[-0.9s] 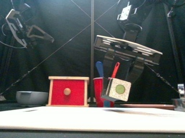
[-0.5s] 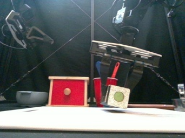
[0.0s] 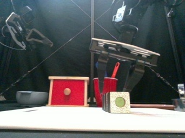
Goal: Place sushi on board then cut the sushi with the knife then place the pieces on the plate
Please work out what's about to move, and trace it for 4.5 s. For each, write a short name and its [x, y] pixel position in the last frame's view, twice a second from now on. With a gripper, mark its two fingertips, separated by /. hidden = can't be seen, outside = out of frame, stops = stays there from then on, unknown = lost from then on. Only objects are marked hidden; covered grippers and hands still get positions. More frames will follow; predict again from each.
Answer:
robot's left gripper: [52, 43]/[52, 43] [51, 44]/[51, 44] [51, 45]/[51, 45] [52, 47]/[52, 47] [52, 48]/[52, 47] [52, 48]/[52, 48] [51, 50]/[51, 50] stops
robot's right gripper: [98, 87]/[123, 94] [101, 56]/[119, 65] [107, 42]/[118, 52] [116, 46]/[123, 54] [113, 52]/[118, 59] [110, 58]/[115, 66] [109, 63]/[115, 71] [110, 67]/[116, 74] [112, 69]/[118, 76] [112, 70]/[117, 76]

